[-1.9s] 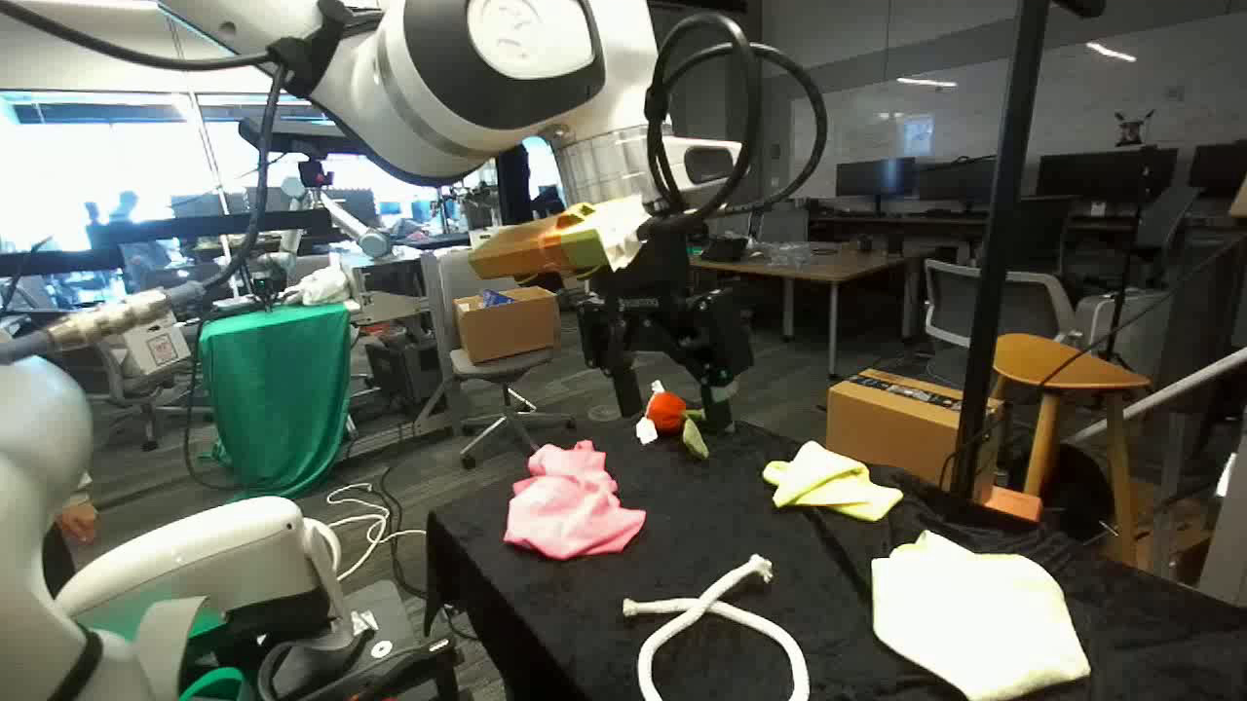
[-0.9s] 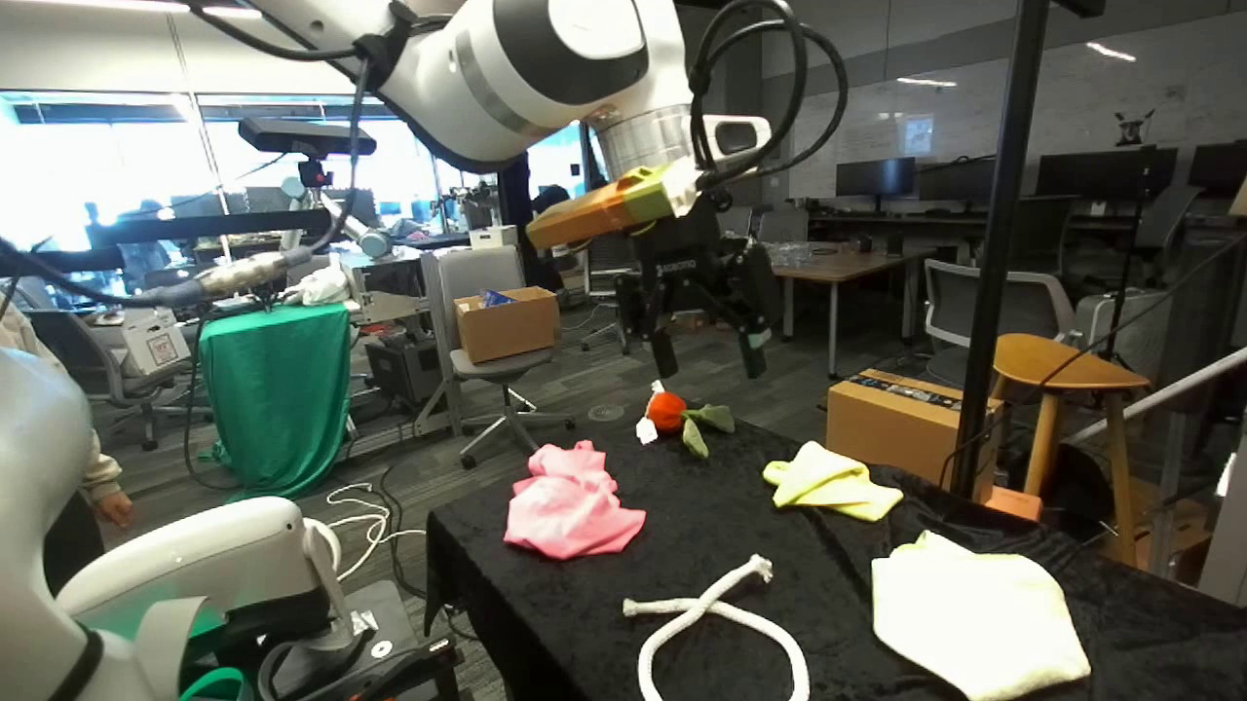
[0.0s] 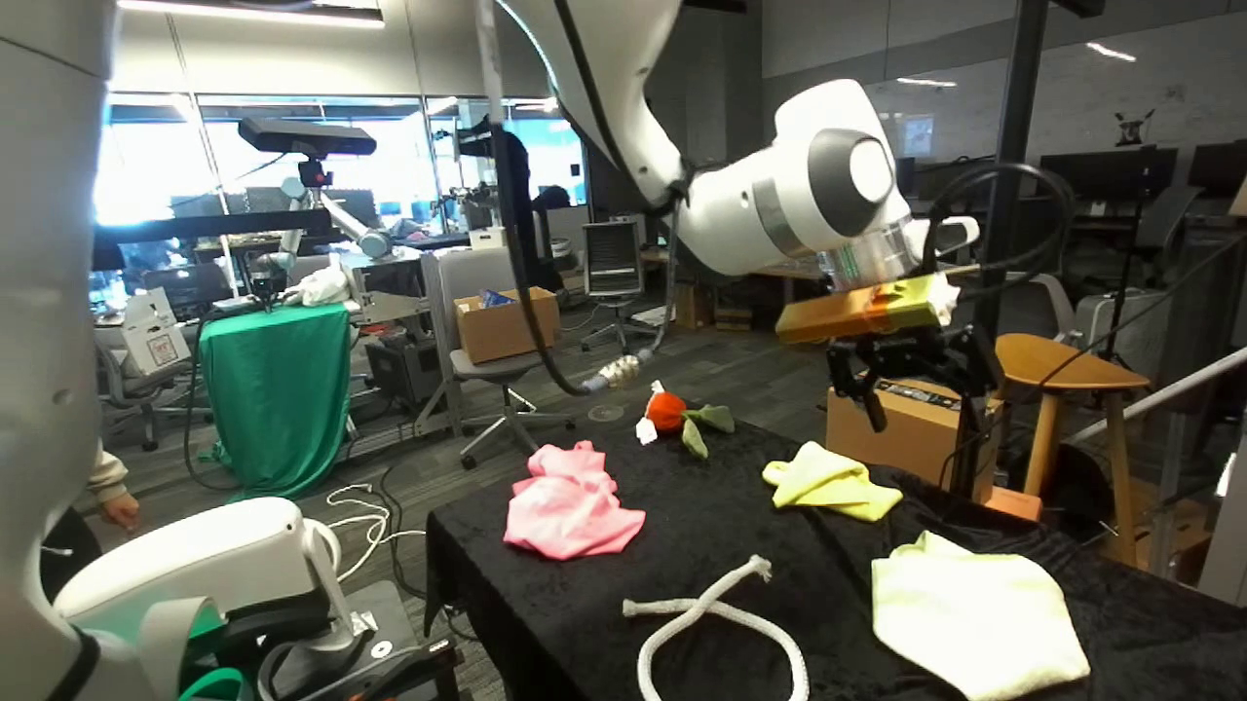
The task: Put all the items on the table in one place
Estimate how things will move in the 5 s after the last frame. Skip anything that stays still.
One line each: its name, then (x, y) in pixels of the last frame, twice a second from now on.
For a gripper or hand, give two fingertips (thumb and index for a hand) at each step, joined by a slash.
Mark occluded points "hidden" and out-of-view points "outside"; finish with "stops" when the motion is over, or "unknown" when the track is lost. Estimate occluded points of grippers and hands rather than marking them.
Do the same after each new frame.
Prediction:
pale yellow-green cloth: (976, 615) (976, 615) (976, 615) (975, 616) (971, 616) (969, 608) (975, 583) (977, 564) (958, 557) (897, 557) (837, 557)
gripper: (979, 429)/(888, 430) (995, 528)/(916, 500) (1031, 583)/(954, 544) (1033, 615)/(958, 572) (1017, 631)/(948, 588) (994, 617)/(967, 601) (986, 584)/(978, 579) (1001, 535)/(993, 531) (976, 537)/(968, 533) (923, 537)/(914, 533) (864, 527)/(854, 524)

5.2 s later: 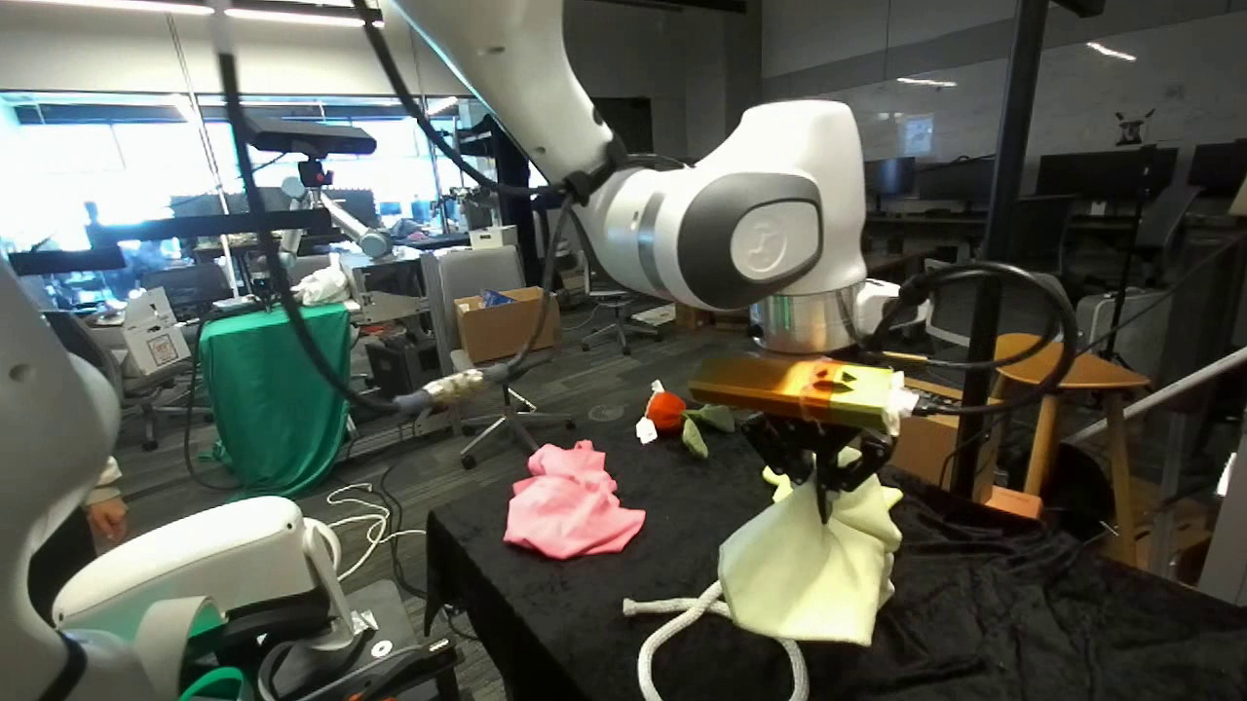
pale yellow-green cloth: (813, 557) (690, 531) (655, 536) (674, 637) stops
human hand on the right: (125, 524)/(117, 543) (128, 521)/(120, 539) (131, 518)/(123, 535) (133, 515)/(126, 532) (136, 500)/(131, 516) (159, 482)/(153, 497) (181, 463)/(175, 478) (199, 448)/(193, 464) stops
human hand on the left: outside outside outside outside (25, 195)/(78, 204) (84, 210)/(129, 217) (144, 225)/(181, 230) (191, 238)/(222, 240) outside outside outside
gripper: (823, 517)/(813, 515) (691, 486)/(682, 486) (659, 456)/(646, 456) (682, 446)/(622, 447) (682, 401)/(605, 413) (648, 346)/(583, 369) (668, 334)/(611, 358) (646, 334)/(595, 351) (643, 332)/(594, 346) (645, 336)/(599, 349) (643, 354)/(600, 360)

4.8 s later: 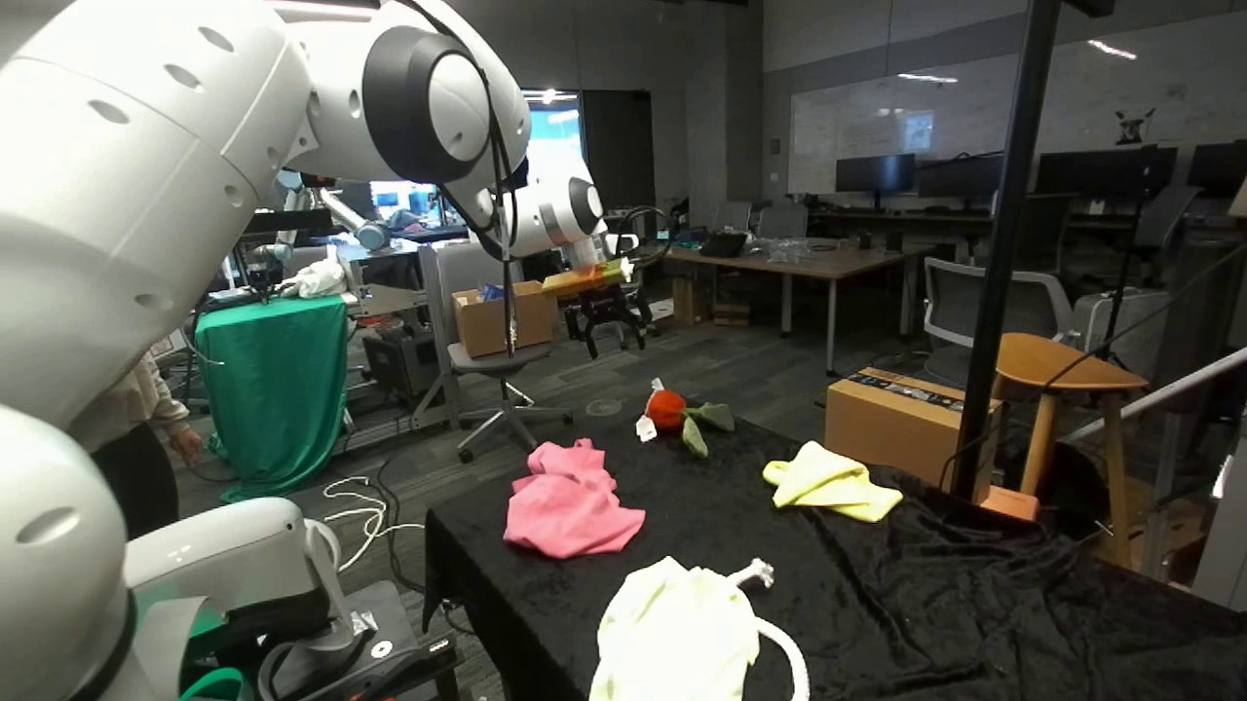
gripper: (643, 346)/(599, 355) (646, 370)/(606, 371) (660, 372)/(621, 376) (667, 371)/(629, 376) (672, 388)/(635, 391) (670, 395)/(634, 398) (667, 399)/(630, 400) (659, 396)/(622, 402) stops

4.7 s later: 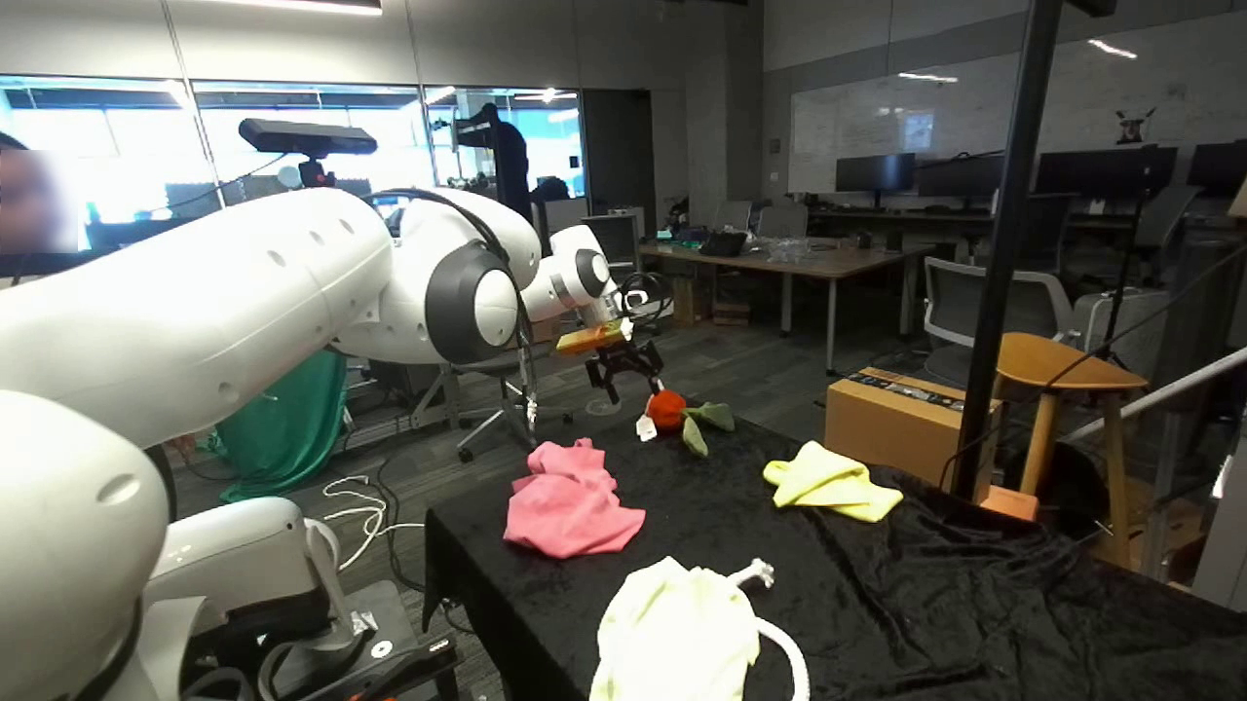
red plush toy with green leaves: (680, 419) (680, 419) (680, 419) (688, 420) (690, 421) (679, 405) (672, 378) (679, 380) (684, 408) (684, 445) (686, 481)
human hand on the right: (193, 436)/(187, 450) outside outside outside outside (207, 450)/(201, 463) (211, 451)/(205, 466) (215, 453)/(208, 468) (215, 456)/(208, 473) (212, 461)/(204, 478) (187, 476)/(181, 492)
gripper: (658, 391)/(620, 400) (660, 394)/(623, 401) (679, 406)/(642, 409) (692, 412)/(659, 413) (686, 414)/(673, 414) (673, 394)/(669, 394) (668, 360)/(664, 361) (677, 363)/(673, 364) (683, 391)/(679, 392) (683, 430)/(678, 430) (671, 454)/(666, 452)

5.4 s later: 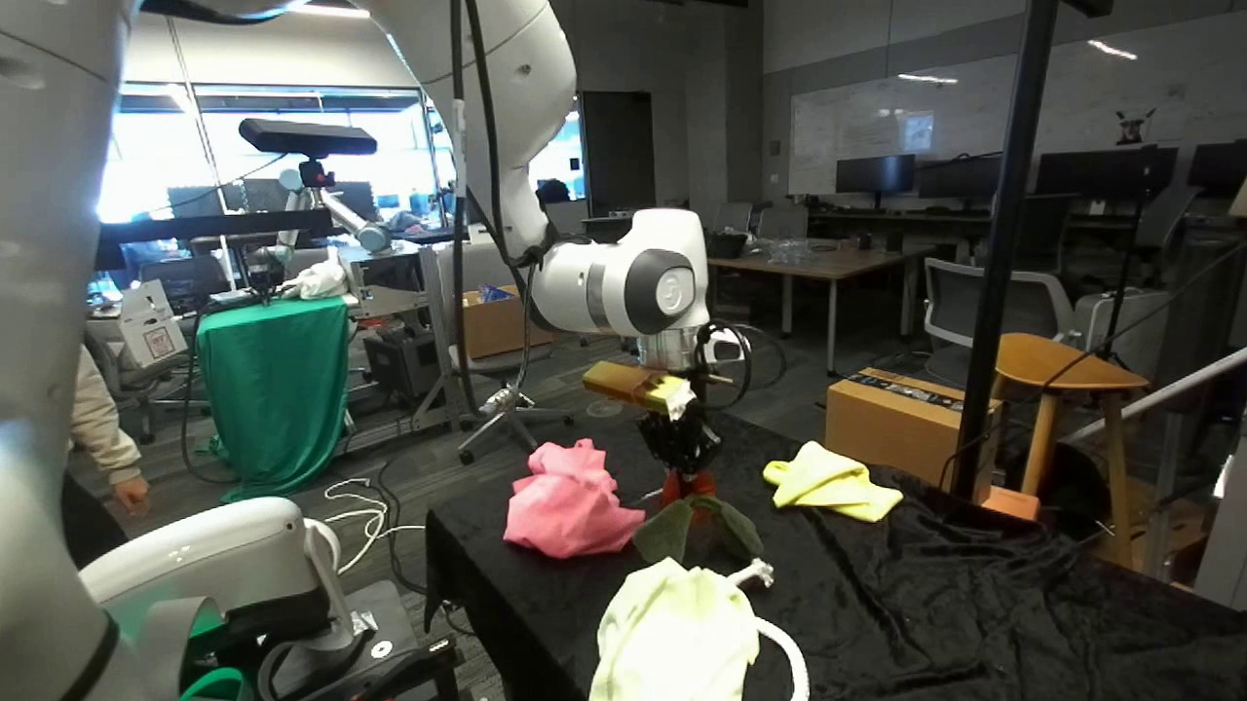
pale yellow-green cloth: (674, 637) (682, 639) (676, 637) (649, 629) stops
red plush toy with green leaves: (694, 516) (773, 611) (766, 611) (735, 599) (743, 600) stops
white rope: (717, 641) (717, 641) (713, 641) (688, 633) stops
human hand on the right: (148, 500)/(144, 518) (143, 501)/(138, 518) (146, 502)/(140, 520) (142, 505)/(138, 522) (142, 507)/(138, 524) (148, 505)/(142, 523) (175, 492)/(168, 508) (201, 479)/(194, 494) (210, 476)/(203, 492) (219, 473)/(213, 489) (226, 471)/(220, 489)
gripper: (685, 493)/(680, 491) (760, 592)/(753, 588) (747, 604)/(739, 601) (710, 592)/(704, 589) (736, 601)/(696, 586) (755, 553)/(683, 537) (767, 482)/(696, 478) (773, 405)/(711, 409) (795, 408)/(739, 409) (831, 439)/(779, 434) (845, 468)/(796, 457)

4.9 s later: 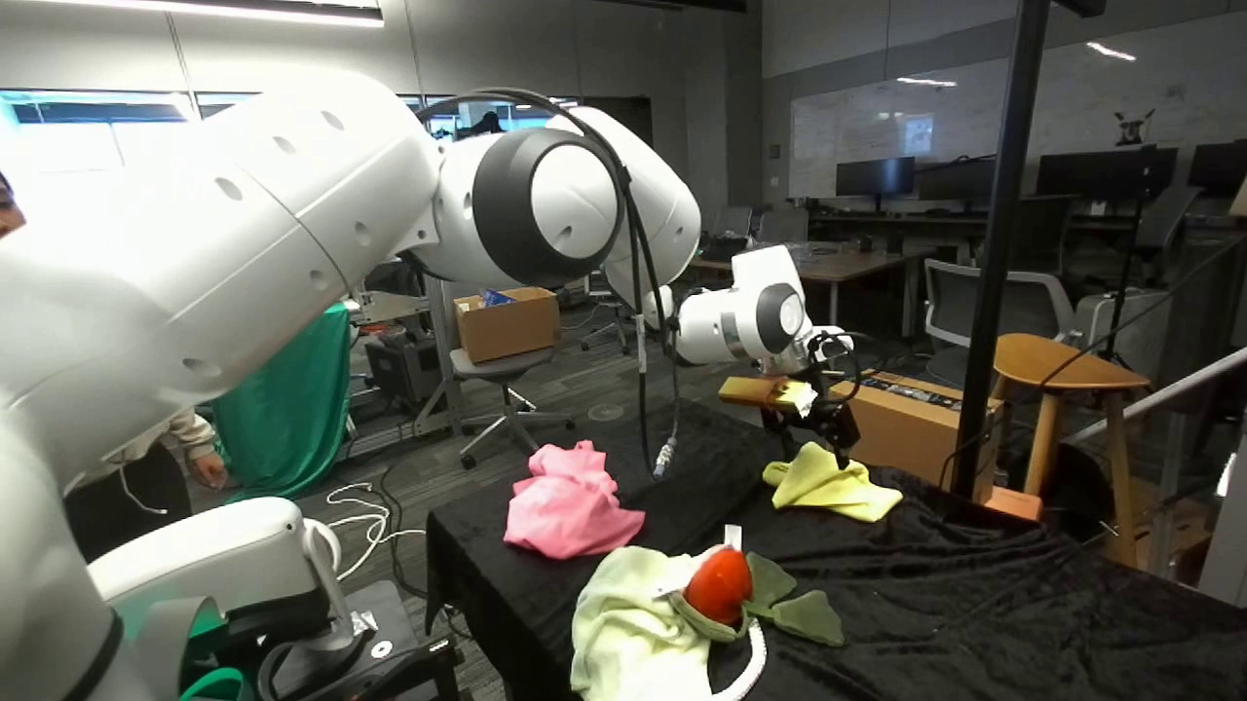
bright yellow cloth: (830, 483) (830, 483) (834, 487) (833, 481) (832, 476) (849, 461) (851, 453) (808, 452) (744, 469) (719, 508) (694, 547)
human hand on the right: (226, 471)/(220, 489) (226, 471)/(220, 489) (226, 473)/(220, 489) (210, 482)/(203, 499) (193, 491)/(186, 509) (164, 508)/(156, 526) (152, 512)/(144, 531) (132, 518)/(124, 538) (114, 523)/(107, 542) (122, 514)/(116, 533) (130, 506)/(124, 524)
gripper: (844, 465)/(795, 455) (849, 483)/(802, 471) (840, 484)/(816, 477) (830, 472)/(825, 471) (831, 454)/(826, 453) (851, 442)/(845, 441) (869, 422)/(862, 421) (821, 383)/(813, 382) (738, 408)/(729, 408) (700, 464)/(692, 464) (672, 511)/(664, 511)

